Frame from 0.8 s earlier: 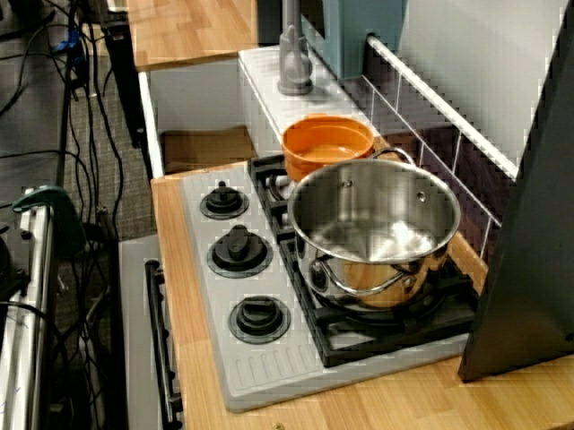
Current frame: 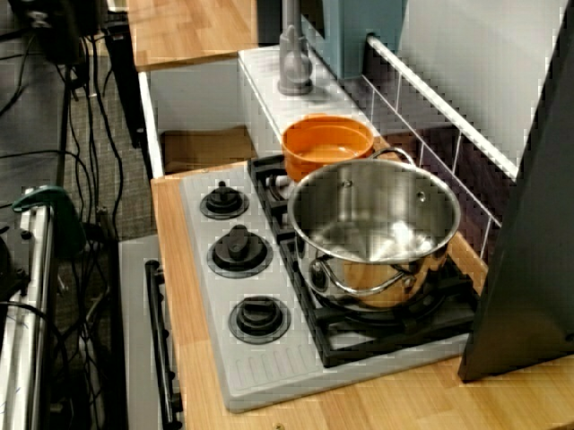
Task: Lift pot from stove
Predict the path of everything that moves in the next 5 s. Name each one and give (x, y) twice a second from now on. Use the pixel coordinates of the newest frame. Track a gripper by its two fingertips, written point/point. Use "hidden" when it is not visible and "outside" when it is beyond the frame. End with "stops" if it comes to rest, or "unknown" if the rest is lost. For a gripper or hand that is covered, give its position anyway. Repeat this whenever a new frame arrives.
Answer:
orange plastic pot: (327, 150) (327, 150) (327, 150) (327, 150) (327, 150) (327, 150) (327, 151) (340, 147) (337, 141) (323, 133) (300, 59)
black robot gripper: (65, 63)/(88, 34) (137, 68)/(163, 40) (209, 73)/(238, 47) (267, 80)/(298, 55) (267, 97)/(301, 73) (267, 114)/(304, 90) (273, 138)/(311, 116) (289, 163)/(322, 144) (295, 166)/(318, 145) (291, 153)/(307, 131) (264, 79)/(279, 52)

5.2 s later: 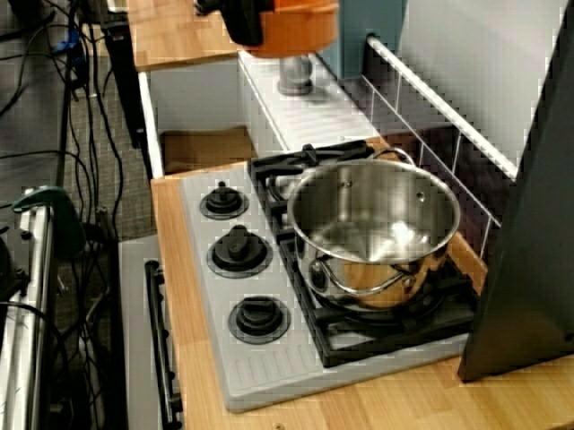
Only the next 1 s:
orange plastic pot: (290, 22) (283, 5) (277, 0)

